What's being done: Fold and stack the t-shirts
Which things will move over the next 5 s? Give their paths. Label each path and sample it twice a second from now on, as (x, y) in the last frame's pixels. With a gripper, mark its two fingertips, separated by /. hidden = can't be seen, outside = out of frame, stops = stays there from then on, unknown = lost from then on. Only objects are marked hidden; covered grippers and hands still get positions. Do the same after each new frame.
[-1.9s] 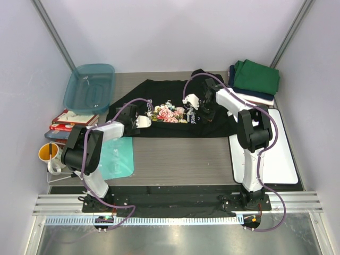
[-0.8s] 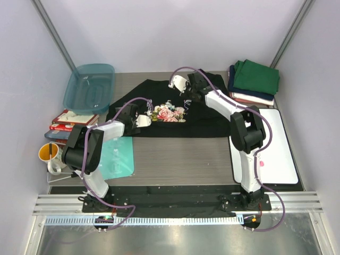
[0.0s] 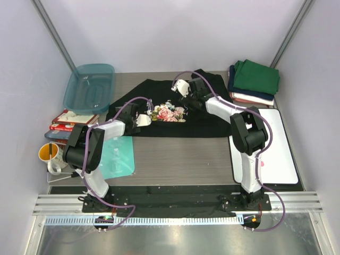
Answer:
robot's right gripper: (192, 104)/(198, 95) (211, 89)/(220, 85) (207, 105)/(213, 103) (208, 107)/(208, 107) (211, 103)/(211, 103) (211, 102)/(216, 100) (214, 108)/(219, 106) (212, 109)/(216, 108) (213, 110)/(213, 110) (217, 99)/(217, 99) (222, 106)/(222, 106)

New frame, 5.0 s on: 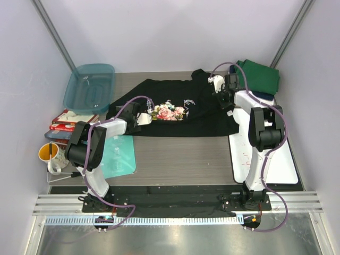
robot's right gripper: (221, 105)/(221, 105) (222, 104)/(229, 99) (207, 97)/(214, 93) (189, 109)/(194, 105) (191, 108)/(195, 105) (192, 108)/(197, 104) (194, 107)/(198, 103) (195, 106)/(196, 106) (194, 105)/(194, 105) (189, 98)/(189, 98) (185, 101)/(192, 96)

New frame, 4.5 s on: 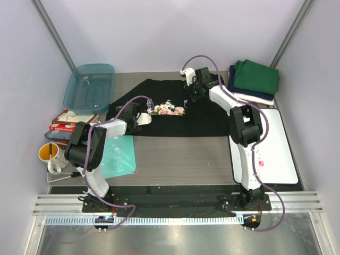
robot's left gripper: (119, 111)/(123, 127) (119, 111)/(123, 127) (118, 114)/(123, 130) (118, 119)/(122, 134) (103, 99)/(113, 113) (122, 124)/(124, 141) (122, 111)/(125, 128) (118, 121)/(120, 138) (116, 130)/(116, 147) (113, 127)/(112, 143) (113, 126)/(112, 141)
robot's right gripper: (189, 98)/(189, 98) (185, 101)/(192, 96) (205, 103)/(212, 95) (217, 129)/(220, 117) (226, 132)/(230, 119) (229, 131)/(232, 117) (226, 141)/(225, 127) (222, 142)/(221, 129) (224, 133)/(225, 120) (225, 134)/(225, 122) (225, 141)/(224, 129)

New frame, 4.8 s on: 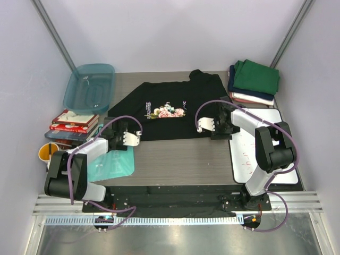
black floral t-shirt: (174, 110) (174, 109) (174, 105) (172, 98) (173, 93) (177, 64) (180, 51) (184, 104) (186, 126) (186, 126) (185, 123)
robot's left gripper: (113, 126)/(112, 142) (114, 133)/(114, 137) (114, 103)/(114, 103) (112, 89)/(112, 89) (97, 49)/(97, 49) (107, 31)/(107, 31) (94, 29)/(94, 29) (127, 105)/(127, 105) (120, 135)/(120, 135) (118, 139)/(118, 139) (120, 131)/(120, 131)
robot's right gripper: (225, 139)/(224, 127) (223, 131)/(223, 124) (221, 105)/(221, 105) (232, 86)/(232, 86) (250, 45)/(250, 45) (236, 33)/(236, 33) (248, 27)/(248, 27) (234, 120)/(234, 120) (234, 132)/(234, 132) (236, 142)/(236, 142) (238, 147)/(238, 147)

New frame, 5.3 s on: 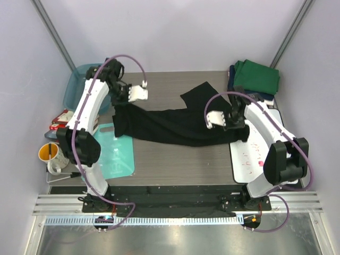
black floral t-shirt: (184, 121) (180, 65) (182, 52) (181, 112) (182, 122) stops
robot's left gripper: (124, 105)/(124, 105) (127, 35)/(127, 35) (108, 44)/(108, 44) (117, 139)/(117, 139) (116, 130)/(111, 144) (118, 117)/(115, 129) (117, 112)/(116, 121) (116, 113)/(115, 120) (115, 116)/(114, 122) (115, 101)/(116, 117) (120, 121)/(120, 121)
robot's right gripper: (234, 127)/(234, 127) (230, 31)/(230, 31) (242, 47)/(242, 47) (235, 148)/(234, 142) (242, 157)/(238, 144) (229, 121)/(229, 121) (229, 115)/(229, 115) (228, 121)/(228, 121) (229, 127)/(229, 127) (224, 124)/(225, 117) (219, 139)/(219, 139)

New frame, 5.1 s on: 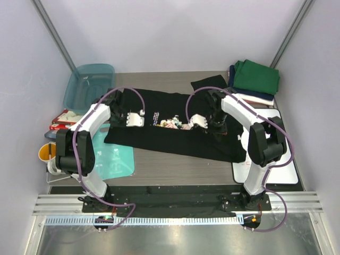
black floral t-shirt: (182, 123) (182, 123) (180, 124) (178, 127) stops
robot's left gripper: (120, 125)/(120, 125) (120, 140)/(120, 140) (121, 143)/(121, 143) (120, 157)/(120, 157) (124, 142)/(120, 156) (116, 94)/(121, 109) (121, 89)/(121, 102) (119, 94)/(117, 107) (118, 95)/(117, 107) (117, 94)/(116, 107) (118, 87)/(120, 100)
robot's right gripper: (219, 141)/(219, 141) (222, 152)/(222, 152) (220, 155)/(220, 155) (219, 150)/(219, 150) (213, 123)/(214, 118) (211, 88)/(218, 82) (206, 85)/(215, 82) (205, 82)/(216, 79) (204, 81)/(214, 80) stops

